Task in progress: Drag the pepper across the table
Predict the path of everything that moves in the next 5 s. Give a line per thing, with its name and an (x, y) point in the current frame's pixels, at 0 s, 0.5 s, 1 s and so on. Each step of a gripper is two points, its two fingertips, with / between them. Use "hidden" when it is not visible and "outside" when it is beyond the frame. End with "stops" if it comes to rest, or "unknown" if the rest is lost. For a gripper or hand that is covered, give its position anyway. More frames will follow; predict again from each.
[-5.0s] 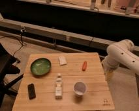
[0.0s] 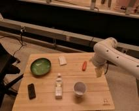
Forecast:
robot gripper: (89, 60)/(98, 77) (88, 60)/(97, 76) (87, 60)/(97, 76) (86, 60)/(96, 75) (85, 60)/(95, 75) (84, 59)/(95, 74) (83, 59)/(94, 73) (82, 59)/(93, 73) (81, 59)/(93, 72) (80, 59)/(92, 71) (79, 59)/(91, 71)

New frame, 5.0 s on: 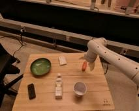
robot gripper: (79, 59)/(91, 71) (79, 59)/(91, 71) (79, 60)/(90, 72) (79, 60)/(90, 72) (78, 61)/(90, 73) (78, 61)/(89, 73) (78, 62)/(89, 74) (78, 62)/(89, 74) (78, 63)/(88, 75) (77, 64)/(88, 75) (77, 64)/(88, 76)

